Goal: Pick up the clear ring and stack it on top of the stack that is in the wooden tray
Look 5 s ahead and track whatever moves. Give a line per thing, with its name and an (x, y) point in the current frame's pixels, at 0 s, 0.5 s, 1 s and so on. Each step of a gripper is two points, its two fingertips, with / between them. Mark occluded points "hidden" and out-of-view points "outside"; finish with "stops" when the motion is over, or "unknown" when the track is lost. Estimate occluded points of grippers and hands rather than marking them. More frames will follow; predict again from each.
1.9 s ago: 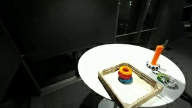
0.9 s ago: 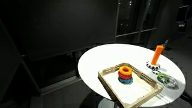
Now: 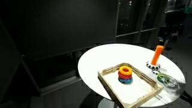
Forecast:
clear plastic ring: (170, 82) (170, 82) (170, 82) (170, 82) (170, 82) (170, 82) (170, 82) (170, 82) (169, 79) (164, 75) (158, 71)
gripper: (174, 44)/(163, 46) (175, 49)/(164, 51) (176, 52)/(165, 55) (179, 62)/(168, 65) (186, 70)/(175, 73) (183, 74)/(173, 78) (182, 78)/(172, 82) (178, 80)/(171, 83) (173, 80)/(170, 81) (170, 78)/(167, 78) (163, 72)/(160, 73)

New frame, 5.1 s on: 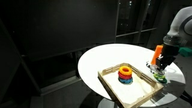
clear plastic ring: (157, 70) (146, 64) (139, 64) (138, 63) (136, 62) (133, 62) (129, 65) (126, 67) (125, 68) stops
gripper: (161, 71)/(159, 72) (149, 67)/(146, 67) (143, 68)/(140, 68) (143, 67)/(140, 67) (142, 63)/(139, 63) (137, 65)/(134, 65) (131, 68)/(128, 68) (131, 69)/(128, 69) (134, 68)/(127, 69) (137, 66)/(127, 66) (145, 62)/(134, 64)

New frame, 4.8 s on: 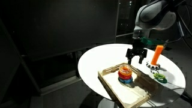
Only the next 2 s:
gripper: (140, 64)/(130, 64) (153, 59)/(142, 61) (162, 49)/(151, 52) (169, 40)/(157, 42) (172, 39)/(160, 40)

